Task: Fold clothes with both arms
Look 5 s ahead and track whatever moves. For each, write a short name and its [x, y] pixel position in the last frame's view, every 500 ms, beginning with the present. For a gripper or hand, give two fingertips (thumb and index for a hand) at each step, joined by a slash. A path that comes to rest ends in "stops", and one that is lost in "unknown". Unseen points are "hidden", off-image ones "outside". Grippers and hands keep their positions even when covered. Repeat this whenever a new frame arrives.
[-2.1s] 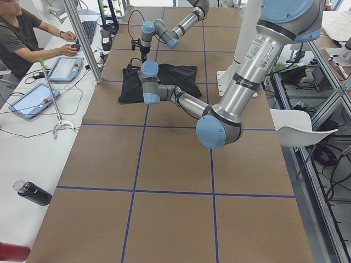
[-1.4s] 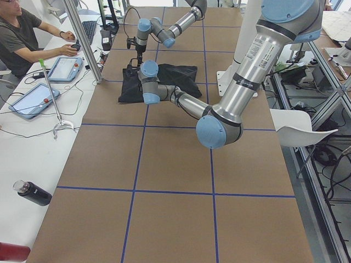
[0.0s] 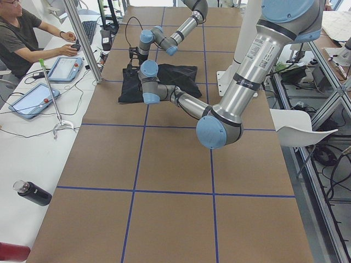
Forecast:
human hand on the left: [74, 46]/[78, 49] [73, 45]/[77, 48] [72, 43]/[76, 46] [71, 40]/[74, 43] [71, 40]/[74, 43] [71, 41]/[75, 44] [72, 43]/[76, 45] [70, 41]/[73, 43] stops
robot's left gripper: [140, 89]/[143, 76] [140, 89]/[143, 76] [140, 89]/[143, 76] [140, 89]/[143, 76] [140, 90]/[143, 76] [140, 90]/[143, 77] [140, 90]/[143, 77] [141, 90]/[143, 77] [141, 90]/[143, 77] [141, 90]/[143, 77] [148, 83]/[150, 68]
robot's right gripper: [142, 73]/[141, 64] [140, 70]/[139, 61] [139, 67]/[138, 59] [137, 65]/[136, 57] [135, 66]/[135, 58] [136, 68]/[136, 59] [135, 69]/[135, 60] [135, 69]/[135, 60] [135, 67]/[135, 58] [133, 63]/[133, 55] [139, 52]/[139, 46]

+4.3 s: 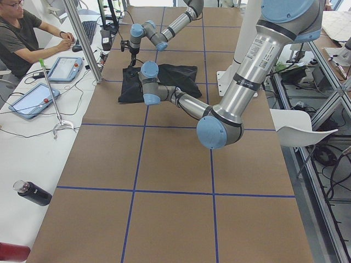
robot's left gripper: [141, 90]/[143, 77] [143, 87]/[145, 74] [160, 77]/[160, 63] [181, 77]/[178, 63] [195, 89]/[191, 76] [199, 93]/[195, 81] [201, 95]/[197, 84] [201, 96]/[197, 86] [200, 94]/[198, 88] [200, 89]/[200, 88] [200, 86]/[200, 86]
robot's right gripper: [134, 65]/[134, 57] [133, 58]/[134, 51] [146, 47]/[148, 42] [161, 40]/[164, 37] [170, 40]/[174, 37] [172, 41]/[176, 38] [172, 41]/[176, 38] [172, 41]/[176, 38] [172, 41]/[176, 38] [178, 48]/[181, 44] [183, 59]/[186, 55]

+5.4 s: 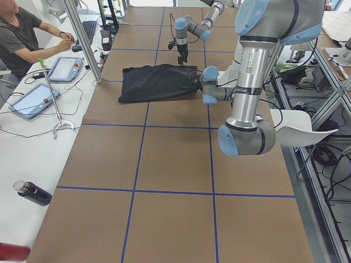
black garment: [159, 83] [159, 83] [159, 83] [159, 83] [159, 83] [159, 83] [160, 83] [160, 83] [160, 82] [164, 82] [169, 81]
robot's left gripper: [200, 86]/[200, 86] [200, 86]/[200, 86] [200, 86]/[200, 86] [200, 86]/[200, 86] [200, 86]/[200, 86] [200, 86]/[200, 85] [200, 85]/[200, 85] [200, 85]/[200, 85] [200, 84]/[200, 83] [202, 82]/[202, 81] [211, 78]/[211, 78]
robot's right gripper: [183, 68]/[187, 62] [188, 71]/[191, 66] [189, 71]/[193, 66] [191, 72]/[195, 66] [192, 73]/[196, 66] [193, 73]/[196, 66] [193, 71]/[195, 67] [193, 69]/[194, 69] [193, 68]/[193, 68] [197, 67]/[197, 67] [208, 64]/[208, 63]

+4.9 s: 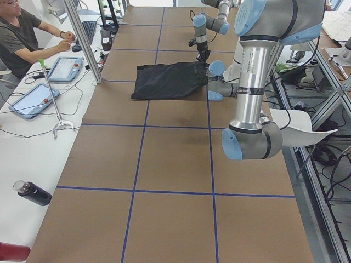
black garment: [170, 81] [168, 80] [165, 78] [163, 77] [162, 78] stops
robot's left gripper: [208, 79]/[208, 79] [214, 77]/[214, 76] [194, 73]/[194, 72] [164, 78]/[163, 77] [159, 79]/[159, 79] [156, 82]/[156, 82] [156, 82]/[155, 81] [156, 84]/[153, 73] [149, 85]/[146, 72] [134, 95]/[133, 81] [116, 106]/[120, 92]
robot's right gripper: [205, 66]/[205, 66] [209, 59]/[209, 59] [194, 51]/[194, 51] [175, 51]/[175, 51] [160, 53]/[160, 53] [155, 56]/[155, 56] [152, 57]/[153, 57] [147, 55]/[154, 54] [142, 50]/[152, 49] [142, 35]/[150, 32] [152, 17]/[156, 11]

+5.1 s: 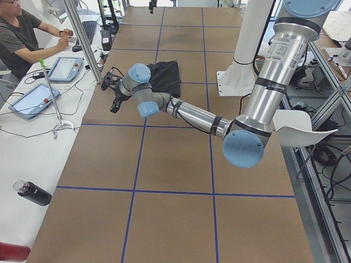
robot's left gripper: [112, 110]/[117, 96] [107, 126]/[113, 112] [101, 141]/[111, 129] [104, 157]/[116, 145] [117, 183]/[128, 167] [133, 198]/[141, 179] [160, 194]/[167, 174] [165, 193]/[170, 174] [161, 198]/[165, 178] [151, 195]/[157, 176] [149, 194]/[154, 175]
robot's right gripper: [154, 13]/[157, 7] [159, 6]/[161, 0] [163, 3]/outside [170, 2]/outside [178, 4]/[180, 0] [179, 5]/[181, 1] stops

